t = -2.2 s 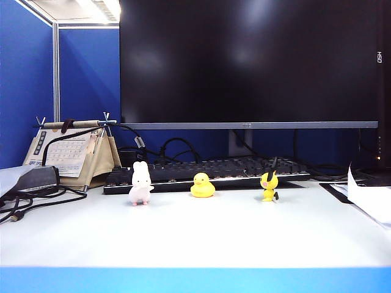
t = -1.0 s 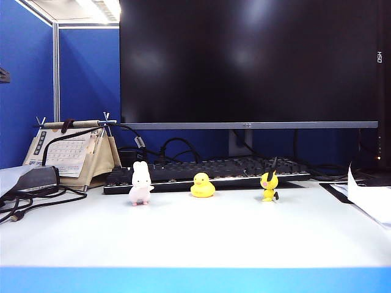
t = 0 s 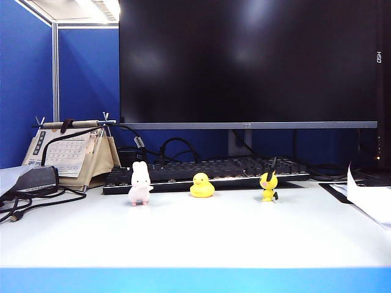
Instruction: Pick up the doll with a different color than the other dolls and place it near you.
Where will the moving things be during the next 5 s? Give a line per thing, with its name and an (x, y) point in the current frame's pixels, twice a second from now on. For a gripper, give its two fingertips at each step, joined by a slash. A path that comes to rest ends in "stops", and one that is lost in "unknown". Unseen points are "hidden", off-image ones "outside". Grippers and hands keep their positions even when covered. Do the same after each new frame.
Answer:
white and pink rabbit doll: (141, 185) (141, 185) (141, 185) (141, 185) (141, 185) (148, 185) (153, 184) (153, 183) (165, 178) (191, 172) (232, 170)
robot's left gripper: outside outside (17, 40)/(47, 1) (112, 139)/(153, 120) (117, 160)/(159, 148) (126, 195)/(169, 183) (135, 192)/(178, 181) (146, 190)/(162, 187) (151, 188)/(164, 185) (187, 171)/(201, 169) (224, 177)/(241, 175)

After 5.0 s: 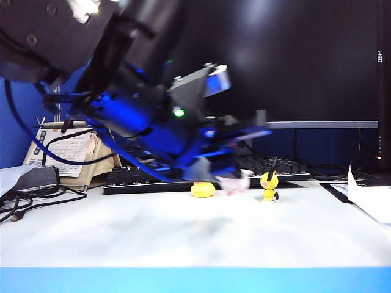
white and pink rabbit doll: (232, 170) (242, 175) (240, 184) (237, 190) (236, 198) (236, 205) stops
robot's left gripper: (223, 177)/(240, 174) (239, 181)/(259, 180) (230, 199)/(249, 199) (230, 198)/(249, 199) (229, 198)/(251, 199) (222, 198)/(258, 198) (208, 195)/(271, 197) (202, 135)/(264, 132) (175, 72)/(179, 71) (85, 77)/(88, 77) (1, 112)/(4, 111)

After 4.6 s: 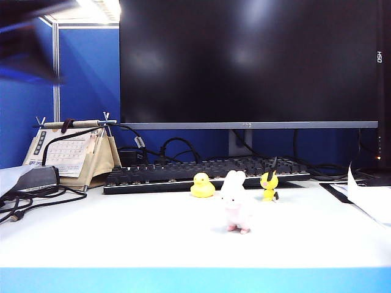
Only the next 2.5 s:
robot's left gripper: (66, 80)/(69, 80) outside outside outside outside outside

